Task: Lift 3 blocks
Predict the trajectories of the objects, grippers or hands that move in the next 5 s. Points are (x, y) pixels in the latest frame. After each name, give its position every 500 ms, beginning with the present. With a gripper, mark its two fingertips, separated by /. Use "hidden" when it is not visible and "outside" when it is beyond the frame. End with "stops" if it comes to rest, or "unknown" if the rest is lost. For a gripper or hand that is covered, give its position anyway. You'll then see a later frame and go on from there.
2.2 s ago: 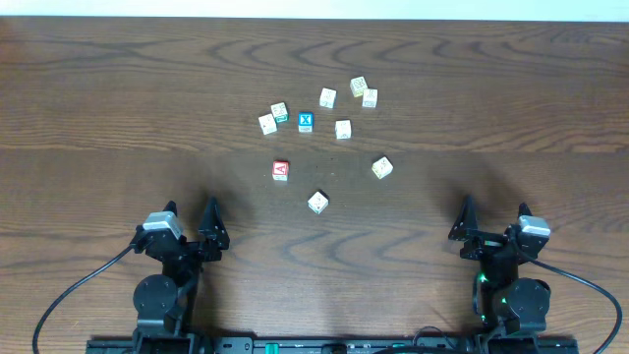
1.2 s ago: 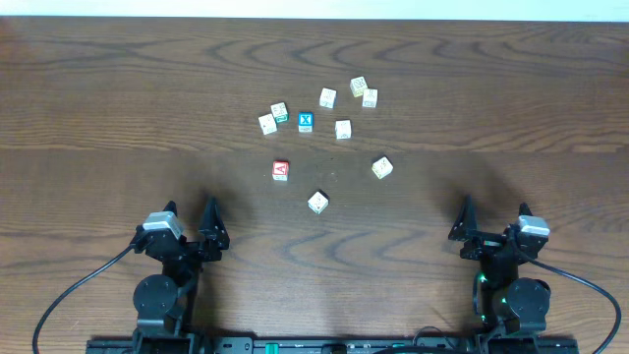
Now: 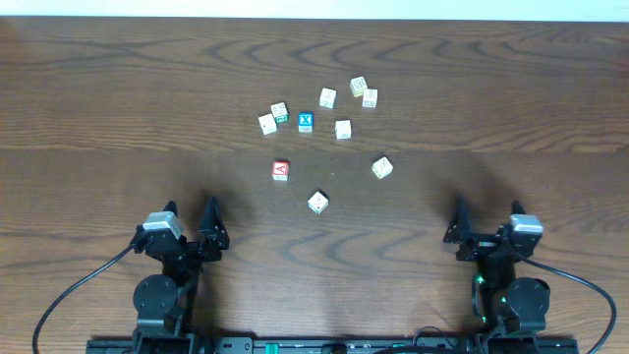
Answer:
robot's right gripper: (459, 198)/(510, 202) (436, 201)/(486, 194) (427, 174)/(474, 172) (415, 160)/(460, 159) (408, 161)/(452, 157) (352, 183)/(392, 165) (351, 174)/(389, 152) (374, 160)/(413, 143) (370, 167)/(406, 152) (371, 175)/(394, 165) (378, 172)/(388, 169)

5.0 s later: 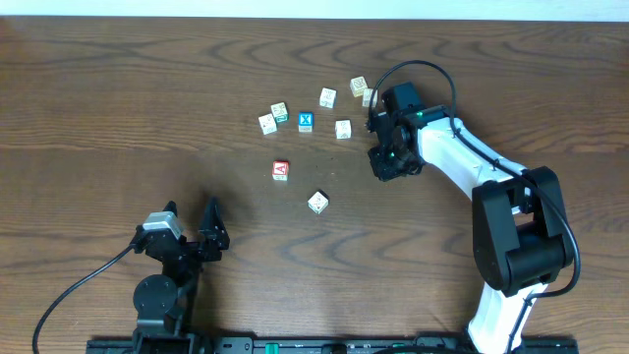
white picture block: (343, 129) (343, 129) (343, 129) (343, 129) (343, 129) hidden hidden hidden hidden hidden (386, 167)
robot's right gripper: (378, 172)/(388, 169) (375, 191)/(385, 189) (348, 214)/(363, 211) (345, 211)/(371, 208) (321, 191)/(364, 180) (324, 130)/(366, 124) (322, 126)/(357, 122) (327, 122)/(356, 119) (335, 123)/(349, 122) (348, 130)/(358, 129) (377, 158)/(389, 156)

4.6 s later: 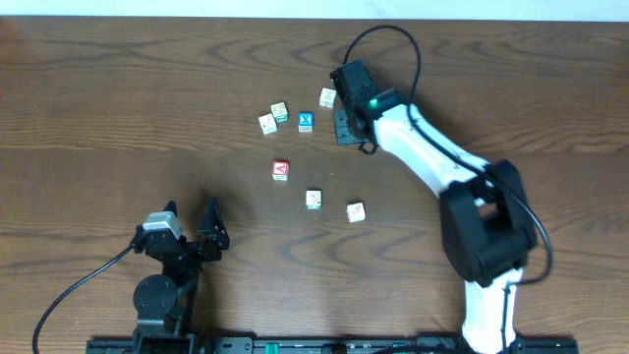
white picture block: hidden (386, 167) (386, 203) hidden hidden hidden (378, 200) hidden hidden hidden hidden
robot's right gripper: (353, 129)/(364, 127) (380, 163)/(391, 162) (379, 199)/(390, 198) (371, 197)/(383, 197) (370, 197)/(385, 197) (366, 204)/(395, 204) (391, 195)/(408, 196) (382, 227)/(382, 227) (364, 232)/(367, 231) (358, 225)/(360, 225) (351, 225)/(352, 225)

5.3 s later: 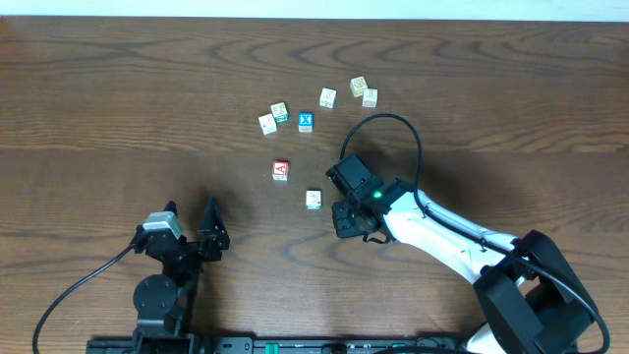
robot's right gripper: (349, 221)/(351, 221) (351, 217)/(355, 217) (350, 218)/(350, 218) (332, 213)/(336, 212) (340, 204)/(343, 204) (348, 197)/(352, 196) (343, 216)/(343, 216) (356, 217)/(356, 217) (361, 210)/(362, 210) (363, 209)/(363, 209) (348, 224)/(348, 224)

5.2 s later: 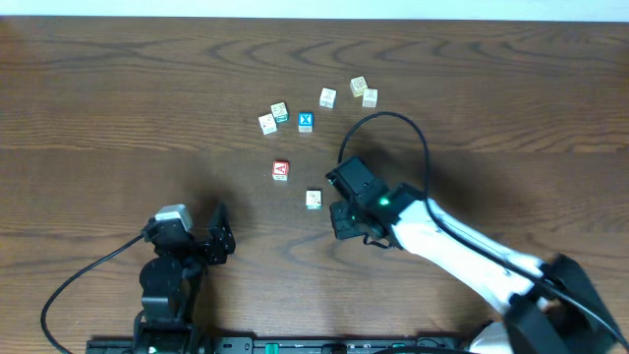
white block with green side: (313, 200) (313, 200) (313, 200) (313, 200) (313, 200) (316, 200) (322, 202) (329, 203) (336, 203) (343, 203) (345, 203)
robot's left gripper: (187, 211)/(222, 206) (213, 184)/(249, 179) (285, 195)/(298, 196) (287, 192)/(289, 192) (291, 191)/(292, 191) (302, 197)/(304, 198) (311, 202)/(312, 202) (320, 202)/(322, 202) (325, 199)/(327, 199) (333, 207)/(335, 207) (339, 209)/(340, 209)
robot's right gripper: (346, 217)/(346, 217) (428, 167)/(440, 169) (466, 174)/(475, 177) (447, 193)/(447, 193) (438, 200)/(438, 200) (436, 211)/(436, 211) (433, 211)/(433, 211) (418, 222)/(418, 222) stops

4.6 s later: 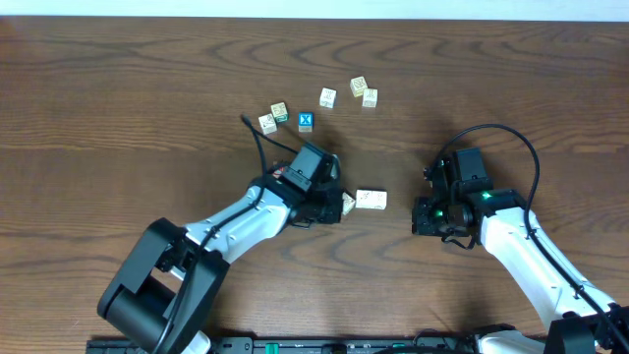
robot's left gripper: (339, 210)/(340, 210) (336, 207)/(338, 207) (330, 200)/(331, 200) (327, 204)/(329, 204) (336, 210)/(337, 210) (340, 206)/(342, 205) (334, 200)/(335, 200) (333, 197)/(335, 197) (342, 195)/(344, 195) stops
robot's right gripper: (417, 220)/(417, 220) (417, 221)/(417, 221) (417, 221)/(417, 221) (417, 220)/(417, 220) (417, 220)/(417, 220) (417, 220)/(417, 220) (417, 219)/(417, 219) (414, 209)/(416, 209) (412, 208)/(414, 208) (409, 204)/(409, 204) (400, 195)/(400, 195)

